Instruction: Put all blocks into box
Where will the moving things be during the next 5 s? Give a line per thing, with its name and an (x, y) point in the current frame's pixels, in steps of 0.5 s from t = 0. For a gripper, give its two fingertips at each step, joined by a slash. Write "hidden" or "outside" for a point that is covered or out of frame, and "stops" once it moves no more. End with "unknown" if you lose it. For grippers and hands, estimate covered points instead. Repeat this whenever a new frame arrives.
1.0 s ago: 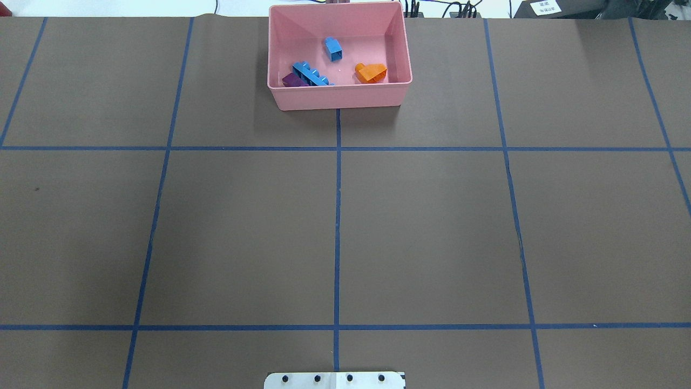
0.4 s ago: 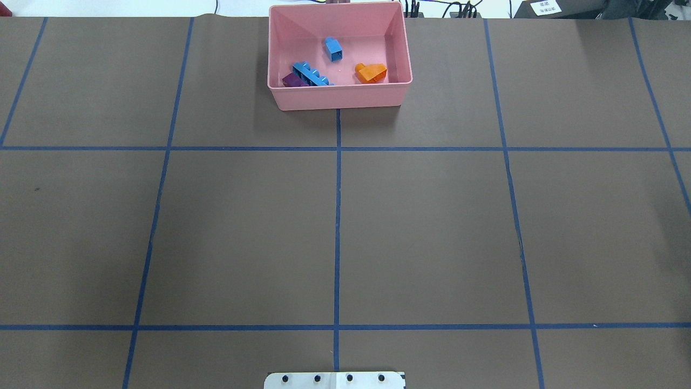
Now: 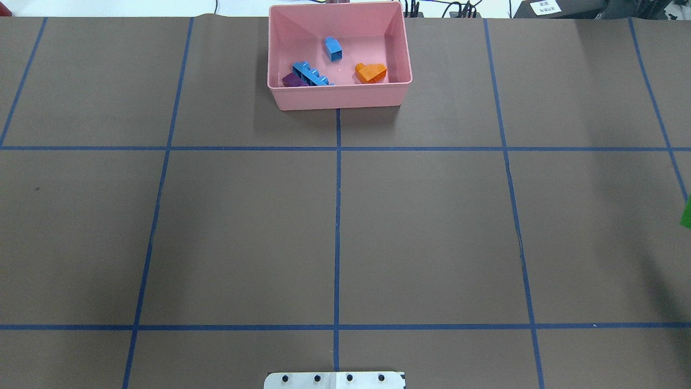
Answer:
green toy block: (689, 214) (632, 113) (545, 50) (449, 30) (380, 20) (348, 25) (343, 61) stops
robot's right gripper: (690, 199)/outside (628, 104)/(647, 105) (535, 44)/(554, 45) (429, 10)/(447, 12) (368, 9)/(384, 12) (340, 20)/(355, 23) (325, 17)/(362, 23) (330, 9)/(371, 15) (390, 11)/(434, 13) (511, 38)/(554, 36) (649, 76)/(690, 69)

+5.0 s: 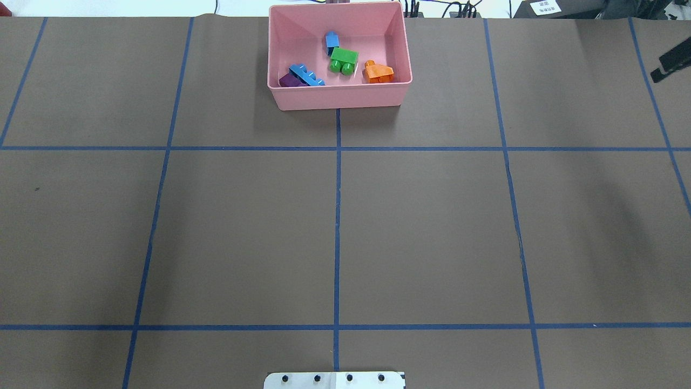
robot's right gripper: (653, 78)/outside outside outside outside stops

